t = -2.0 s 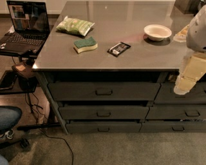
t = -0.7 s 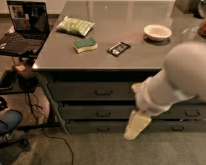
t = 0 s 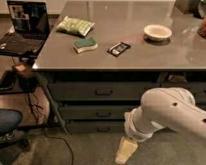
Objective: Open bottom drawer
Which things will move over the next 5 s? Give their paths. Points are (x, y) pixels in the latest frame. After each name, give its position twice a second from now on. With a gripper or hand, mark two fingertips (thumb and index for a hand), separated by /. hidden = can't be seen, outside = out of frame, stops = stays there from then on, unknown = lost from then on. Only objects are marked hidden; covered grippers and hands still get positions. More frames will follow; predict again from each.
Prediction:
robot gripper: (126, 115)/(119, 162) (120, 119)/(112, 164) (113, 124)/(106, 164) (104, 129)/(100, 164) (104, 130)/(100, 164) (108, 129)/(102, 163) (112, 127)/(107, 158) (115, 124)/(110, 151) (116, 123)/(111, 149) (122, 126)/(112, 151) (123, 128)/(110, 154)

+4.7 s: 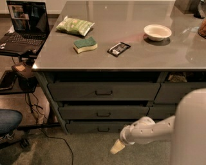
robot gripper: (125, 127)/(112, 152) (122, 129)/(109, 154) (119, 131)/(106, 156) (120, 131)/(106, 155) (120, 130)/(106, 153) (114, 136)/(97, 156) (115, 136)/(98, 155) (118, 130)/(101, 148) (121, 128)/(104, 145) (123, 126)/(107, 143) (125, 125)/(108, 142)

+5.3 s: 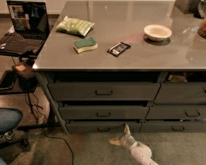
robot gripper: (127, 124)/(109, 141) (127, 123)/(110, 138) (128, 121)/(111, 135) (129, 120)/(112, 133) (129, 120)/(111, 134) (129, 120)/(111, 134) (130, 119)/(112, 132) (129, 119)/(112, 133) (128, 119)/(113, 133) (122, 120)/(111, 135) (122, 120)/(111, 135)

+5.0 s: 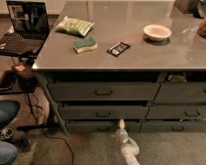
robot gripper: (122, 120)/(111, 135) (121, 120)/(111, 134) (120, 120)/(112, 133) (120, 120)/(112, 131) (119, 120)/(112, 131) stops
human hand: outside outside outside outside outside outside outside (2, 102)/(14, 106) (3, 103)/(15, 107) (5, 105)/(18, 109) outside

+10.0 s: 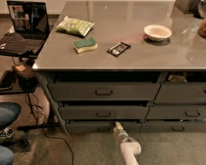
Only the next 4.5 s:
robot gripper: (117, 122)/(114, 128) (117, 122)/(114, 128) (117, 122)/(114, 129) (117, 123)/(114, 129) (117, 124)/(114, 130) (117, 125)/(114, 131) (117, 126)/(114, 133) (117, 127)/(114, 133) (117, 128)/(114, 134) (117, 128)/(114, 135)

